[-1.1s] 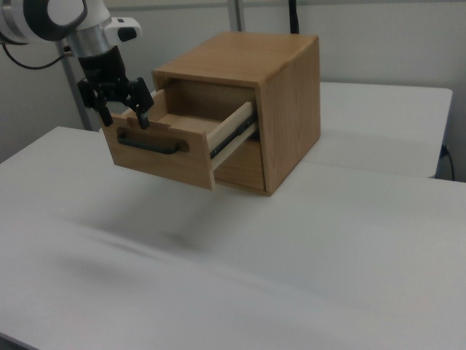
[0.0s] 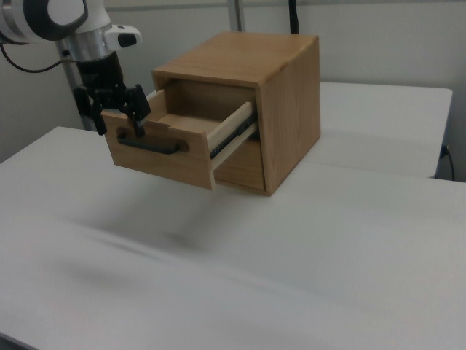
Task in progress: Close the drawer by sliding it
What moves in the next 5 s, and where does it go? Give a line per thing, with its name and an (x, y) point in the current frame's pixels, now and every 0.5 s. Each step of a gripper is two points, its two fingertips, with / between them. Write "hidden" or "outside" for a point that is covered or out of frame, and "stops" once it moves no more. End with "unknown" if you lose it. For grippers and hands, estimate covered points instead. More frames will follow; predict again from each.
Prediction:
wooden drawer with black handle: (183, 133) (183, 133) (186, 132) (197, 123) (209, 113) (218, 105) stops
gripper: (141, 134)/(106, 132) (139, 146)/(116, 146) (146, 160)/(146, 160) (165, 147)/(165, 147) (194, 133)/(194, 133) (211, 119)/(211, 119) (216, 117)/(216, 117) (186, 120)/(183, 117) (137, 130)/(127, 116) (118, 132)/(96, 123) (141, 132)/(108, 128)

